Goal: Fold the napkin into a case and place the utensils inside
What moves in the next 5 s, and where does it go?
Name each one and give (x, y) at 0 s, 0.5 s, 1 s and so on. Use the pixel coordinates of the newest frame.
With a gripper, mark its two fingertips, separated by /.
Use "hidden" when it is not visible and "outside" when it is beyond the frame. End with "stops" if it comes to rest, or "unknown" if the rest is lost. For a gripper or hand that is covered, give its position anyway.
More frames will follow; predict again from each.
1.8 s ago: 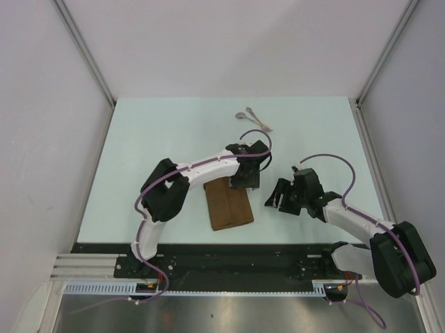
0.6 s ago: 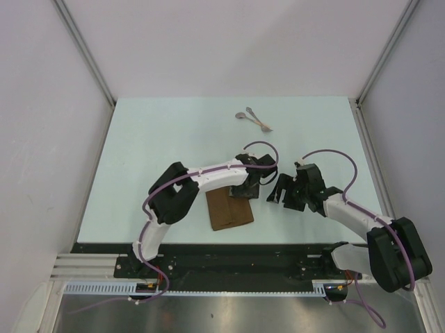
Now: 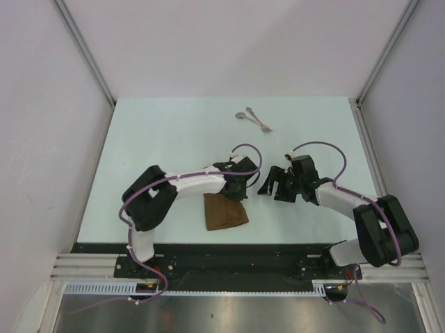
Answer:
brown cloth napkin: (225, 203) (221, 204) (223, 204) (228, 204) (233, 205) (236, 208) (229, 208) (226, 207) stops
robot's left gripper: (239, 198)/(239, 198) (235, 201)/(235, 201) (236, 201)/(236, 201) (238, 201)/(238, 201) (251, 203)/(251, 203) (253, 204)/(253, 204) (239, 203)/(239, 203) (230, 207)/(230, 207) stops
robot's right gripper: (259, 192)/(273, 197) (239, 181)/(251, 186) (234, 180)/(243, 183) (237, 181)/(241, 182) (250, 182)/(250, 182) (247, 182)/(247, 182) (235, 182)/(235, 182) (227, 185)/(229, 185) (224, 184)/(233, 184) (226, 181)/(234, 182) (223, 178)/(231, 179)

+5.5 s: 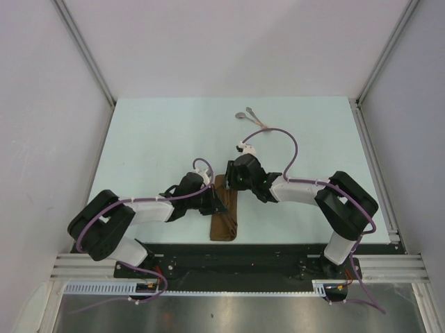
robot's left gripper: (227, 210)/(227, 210) (228, 210)/(228, 210) (229, 210)/(229, 210) (229, 211)/(229, 211) (215, 184)/(218, 184) (214, 187)/(216, 188) (216, 188)/(218, 189) (218, 182)/(220, 182) stops
robot's right gripper: (223, 182)/(231, 182) (223, 187)/(229, 186) (225, 187)/(229, 187) (227, 188)/(227, 188) (226, 188)/(226, 188) (227, 187)/(227, 187) (226, 189)/(226, 189) (226, 189)/(226, 189) (227, 190)/(227, 190) (226, 192)/(226, 192) (222, 194)/(222, 194)

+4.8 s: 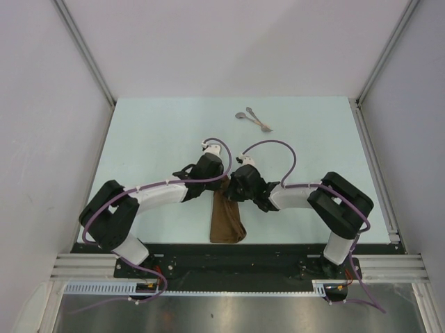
robot's left gripper: (219, 181)/(219, 181) (218, 181)/(218, 181) (219, 180)/(219, 180) (219, 181)/(219, 181) (217, 177)/(217, 177) (216, 180)/(216, 180) (215, 181)/(215, 181) (214, 184)/(214, 184) (210, 183)/(210, 183) stops
robot's right gripper: (224, 194)/(224, 194) (222, 194)/(222, 194) (223, 193)/(223, 193) (225, 186)/(225, 186) (221, 192)/(221, 192) (219, 191)/(222, 190) (217, 189)/(221, 188) (215, 186)/(215, 186) (211, 181)/(211, 181) stops

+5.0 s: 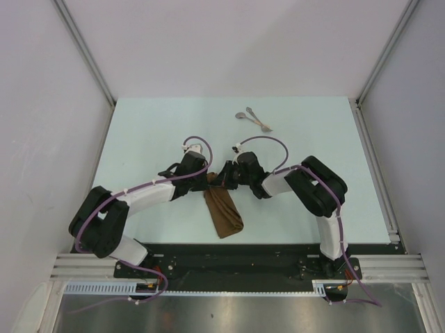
robot's left gripper: (208, 184)/(208, 184) (206, 184)/(206, 184) (203, 184)/(205, 184) (198, 198)/(199, 198) (213, 211)/(213, 211) (210, 215)/(211, 214) (216, 214)/(216, 214) (218, 215)/(218, 215) (217, 218)/(217, 218) (218, 218)/(218, 218) (207, 212)/(207, 212)
robot's right gripper: (211, 183)/(211, 183) (204, 183)/(204, 183) (216, 181)/(216, 181) (227, 193)/(227, 193) (222, 206)/(222, 206) (223, 208)/(224, 208) (223, 211)/(232, 206) (225, 220)/(235, 212) (229, 214)/(229, 214) (222, 220)/(222, 220) (217, 223)/(221, 221)

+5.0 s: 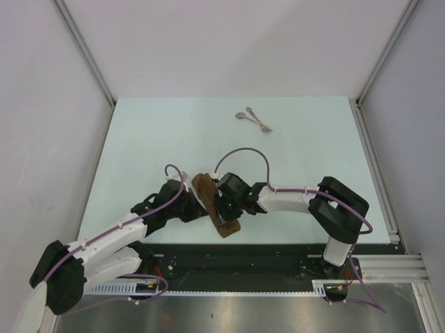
robot's left gripper: (207, 212)/(207, 212) (213, 202)/(213, 202) (210, 203)/(210, 203) (209, 203)/(209, 203) (208, 202)/(208, 202) (196, 171)/(199, 170) (194, 182)/(197, 181) (194, 183)/(194, 183) (198, 180)/(198, 180) (199, 178)/(199, 178) (172, 167)/(178, 165)
robot's right gripper: (217, 223)/(221, 221) (217, 222)/(224, 220) (215, 219)/(219, 218) (218, 221)/(219, 221) (213, 229)/(213, 229) (208, 196)/(209, 196) (205, 186)/(205, 186) (203, 186)/(203, 186) (197, 183)/(197, 183) (203, 179)/(203, 179) (204, 201)/(214, 197)

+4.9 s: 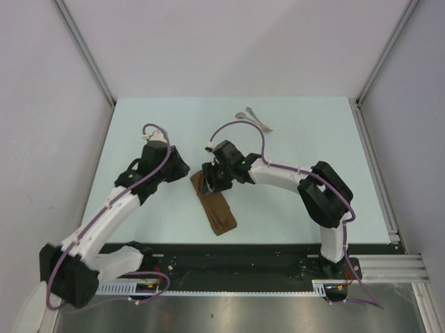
brown cloth napkin: (213, 203) (213, 203) (213, 203) (202, 201) (205, 204) (219, 202) (223, 201) stops
robot's left gripper: (182, 170)/(188, 167) (164, 175)/(171, 173) (164, 177)/(171, 175) (163, 175)/(170, 173) (172, 175)/(178, 173) (191, 177)/(196, 175) (215, 178)/(218, 177) (222, 181)/(224, 180) (219, 169)/(223, 167) (221, 180)/(224, 179) (221, 178)/(223, 176)
robot's right gripper: (203, 193)/(211, 192) (201, 211)/(214, 203) (208, 208)/(209, 207) (203, 202)/(203, 202) (204, 204)/(204, 204) (225, 201)/(225, 202) (225, 197)/(231, 196) (237, 222)/(240, 222) (224, 214)/(228, 213) (223, 221)/(228, 221) (228, 233)/(233, 233)

